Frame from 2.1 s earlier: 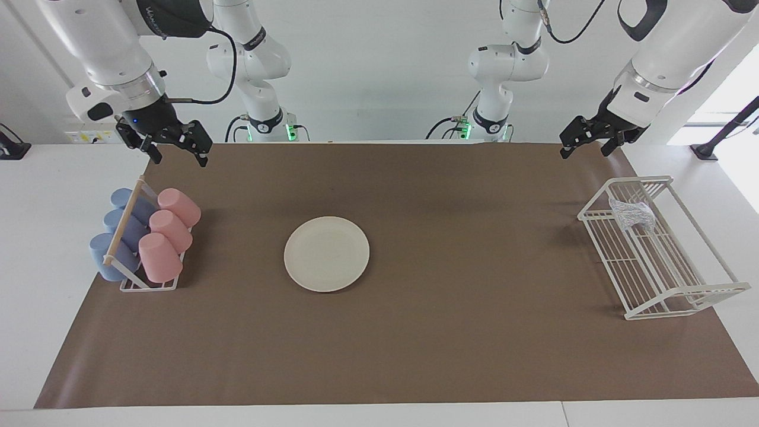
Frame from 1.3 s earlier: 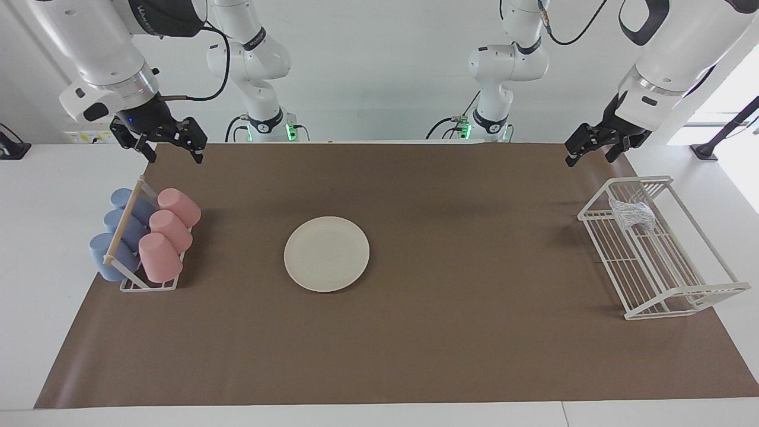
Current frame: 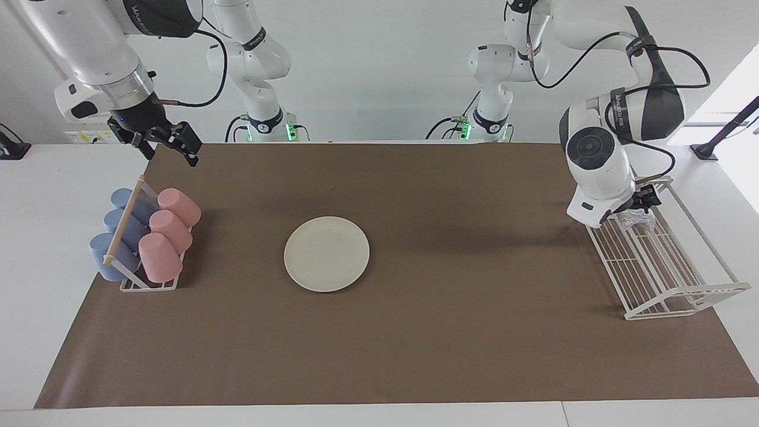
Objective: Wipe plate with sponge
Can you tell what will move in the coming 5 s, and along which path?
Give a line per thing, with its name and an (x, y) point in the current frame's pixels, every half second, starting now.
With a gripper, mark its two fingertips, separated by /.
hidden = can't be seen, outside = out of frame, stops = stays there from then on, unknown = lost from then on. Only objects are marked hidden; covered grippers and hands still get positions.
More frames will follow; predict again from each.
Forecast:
silver mesh sponge: (632, 213) (632, 213) (632, 213) (632, 214) (630, 212) (597, 188) (540, 163) (490, 154) (456, 138) (440, 131) (430, 126)
robot's left gripper: (603, 218)/(645, 208) (606, 231)/(647, 224) (611, 226)/(650, 213) (619, 225)/(643, 217) (632, 222)/(634, 221) (607, 201)/(609, 200) (556, 167)/(557, 166) (506, 160)/(506, 161) (466, 142)/(467, 143) (444, 133)/(444, 135) (440, 132)/(441, 133)
robot's right gripper: (153, 157)/(193, 163) (159, 154)/(194, 167) (194, 149)/(219, 172) (258, 136)/(271, 164) (286, 127)/(290, 158) (293, 125)/(298, 155) (306, 123)/(305, 155) (311, 123)/(310, 154) (352, 114)/(353, 142) (397, 102)/(397, 127) (413, 105)/(415, 128)

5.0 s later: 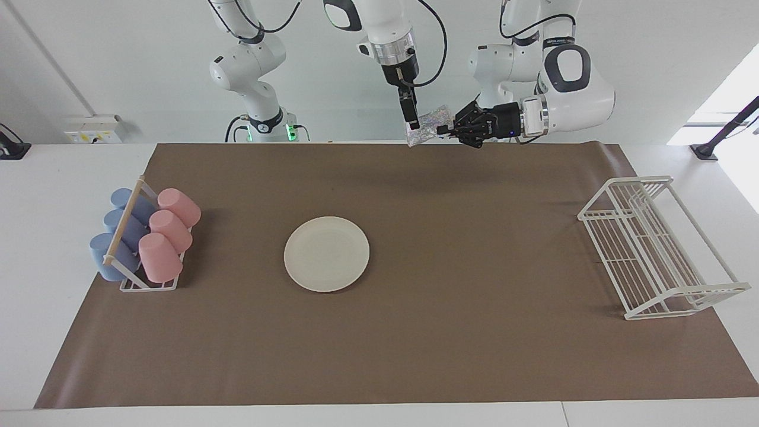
silver mesh sponge: (429, 126) (429, 123) (430, 122) (423, 126) (384, 164) (346, 226) (335, 243) (321, 249) (351, 241) (371, 233) (394, 219)
robot's left gripper: (440, 131)/(441, 133) (441, 129)/(441, 130) (440, 128)/(440, 129) (440, 125)/(442, 132) (447, 116)/(451, 141) (451, 147)/(464, 164) (453, 168)/(475, 177) (462, 175)/(488, 178) (467, 178)/(492, 179) stops
robot's right gripper: (414, 105)/(416, 128) (423, 112)/(426, 134) (426, 125)/(427, 132) (425, 129)/(425, 131) (375, 174)/(376, 176) (341, 234)/(342, 236) (334, 248)/(336, 250) (307, 257)/(308, 259) (359, 244)/(360, 246) (360, 244)/(361, 246) (392, 227)/(393, 229)

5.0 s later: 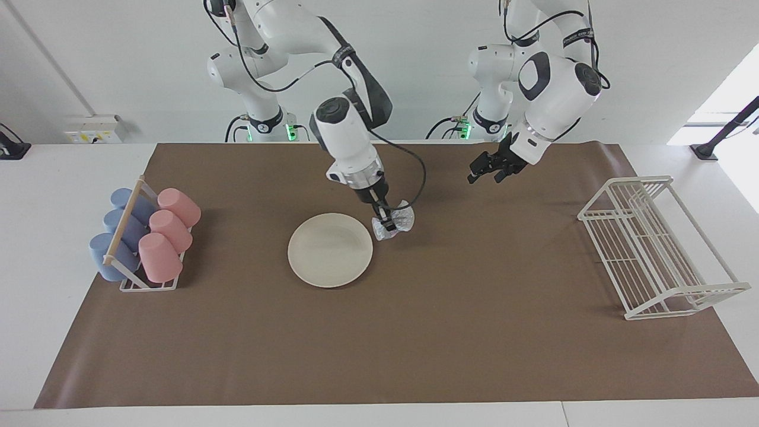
silver mesh sponge: (393, 221) (423, 198) (426, 195) (428, 192) (428, 191) (428, 193) (430, 195) (447, 203) (484, 210) (536, 195) (593, 185)
robot's left gripper: (472, 181)/(496, 181) (474, 171)/(488, 175) (469, 188)/(485, 192) (437, 191)/(452, 198) (437, 191)/(446, 195) (438, 190)/(439, 191) (439, 190)/(439, 190) (455, 197)/(457, 197) (491, 203)/(493, 203) (532, 183)/(534, 182) (589, 173)/(591, 171)
robot's right gripper: (390, 228)/(391, 230) (423, 202)/(425, 204) (422, 203)/(423, 206) (426, 197)/(428, 199) (425, 198)/(426, 200) (424, 199)/(425, 201) (408, 201)/(415, 215) (365, 212)/(381, 231) (260, 213)/(290, 226) (176, 201)/(213, 203) (169, 201)/(206, 203)

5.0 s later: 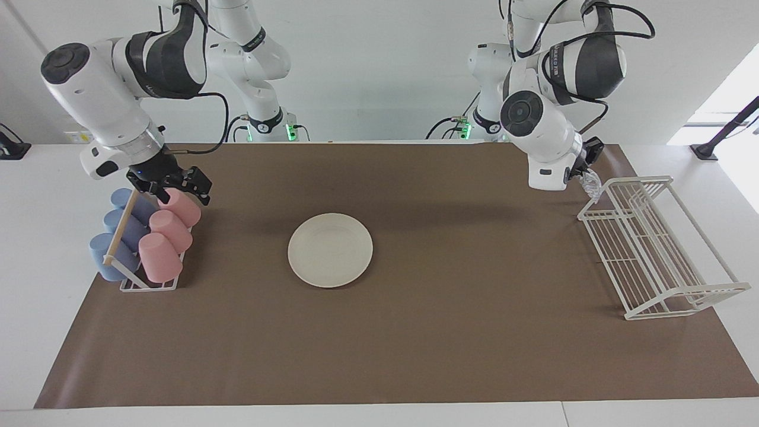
silver mesh sponge: (591, 184) (649, 210) (651, 230) stops
robot's left gripper: (587, 172)/(589, 171) (637, 202)/(639, 200) (640, 221)/(642, 220) (638, 223)/(640, 222) (623, 232)/(647, 215) (610, 233)/(641, 210) (604, 199)/(636, 171) (582, 169)/(612, 153) (562, 158)/(594, 146) (555, 155)/(591, 148) (553, 157)/(591, 154)

